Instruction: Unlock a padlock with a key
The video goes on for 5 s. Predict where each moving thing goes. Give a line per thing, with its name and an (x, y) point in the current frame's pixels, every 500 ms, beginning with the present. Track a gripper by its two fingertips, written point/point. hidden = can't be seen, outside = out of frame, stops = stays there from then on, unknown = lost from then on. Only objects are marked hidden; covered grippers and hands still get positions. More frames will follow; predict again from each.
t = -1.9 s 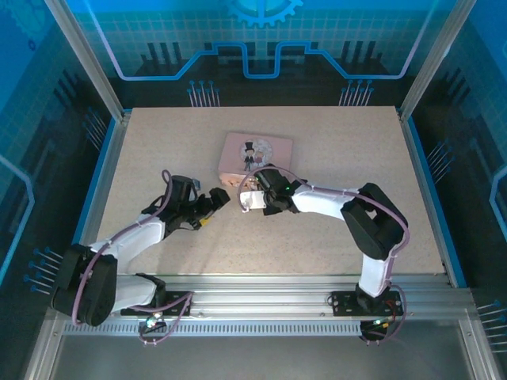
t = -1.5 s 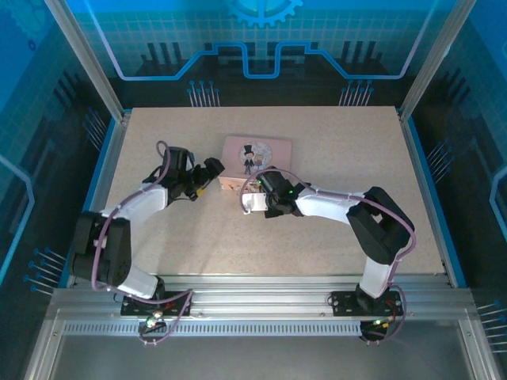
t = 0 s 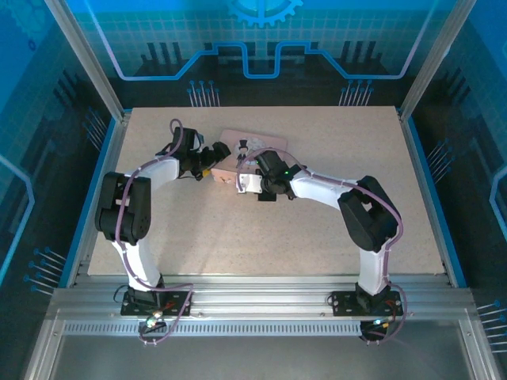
pink tin box: (249, 160) (249, 165) (250, 170) (250, 170) (249, 167) (249, 165) (248, 162) (247, 160) stops
robot's left gripper: (209, 167)/(227, 154) (211, 169)/(229, 156) (211, 173)/(230, 160) (212, 175)/(230, 162) (211, 174)/(229, 161) (211, 169)/(229, 157) (209, 183)/(227, 171) (232, 198)/(242, 187) (245, 191)/(247, 186) (237, 194)/(242, 185) (218, 183)/(228, 171)
robot's right gripper: (258, 186)/(258, 186) (260, 195)/(260, 194) (264, 206)/(264, 206) (256, 204)/(256, 203) (259, 197)/(259, 196) (262, 186)/(262, 185) (259, 194)/(259, 194) (256, 192)/(256, 191) (257, 191)/(257, 191) (258, 193)/(262, 185) (247, 189)/(254, 182)

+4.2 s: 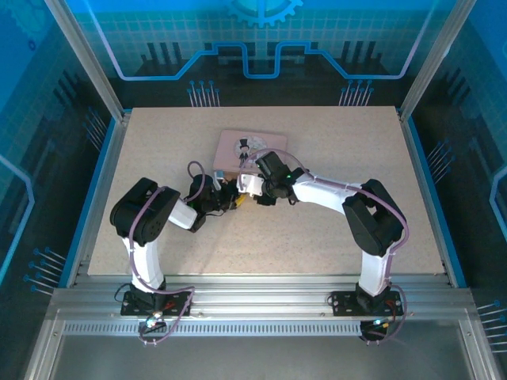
pink tin box: (250, 158) (250, 158) (250, 158) (250, 158) (250, 158) (249, 165) (248, 171) stops
robot's left gripper: (245, 191)/(249, 184) (227, 186)/(234, 175) (217, 188)/(227, 175) (215, 188)/(225, 176) (212, 188)/(222, 176) (209, 184)/(219, 172) (203, 180)/(214, 168) (210, 177)/(222, 165) (213, 177)/(225, 165) (208, 176)/(221, 164) (203, 191)/(218, 181)
robot's right gripper: (258, 192)/(259, 188) (254, 194)/(259, 185) (247, 191)/(256, 184) (250, 191)/(257, 186) (253, 188)/(254, 187) (258, 196)/(258, 195) (259, 199)/(259, 198) (258, 199)/(258, 198) (246, 192)/(246, 192) (255, 208)/(255, 208) (278, 191)/(278, 190)

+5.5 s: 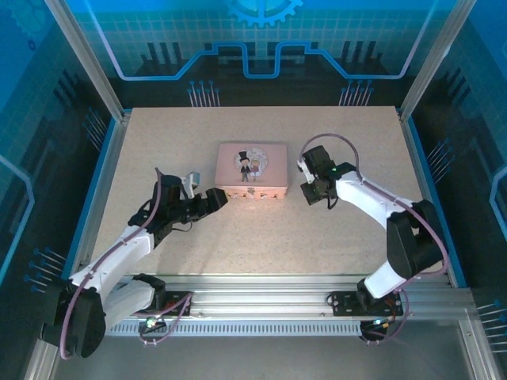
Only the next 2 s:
robot's left gripper: (210, 203)/(226, 196) (209, 206)/(228, 199) (178, 175)/(203, 168) (158, 182)/(185, 178) (160, 184)/(187, 182)
robot's right gripper: (317, 190)/(317, 189) (315, 199)/(326, 196) (323, 166)/(352, 166) (333, 177)/(361, 177) (333, 180)/(360, 179)

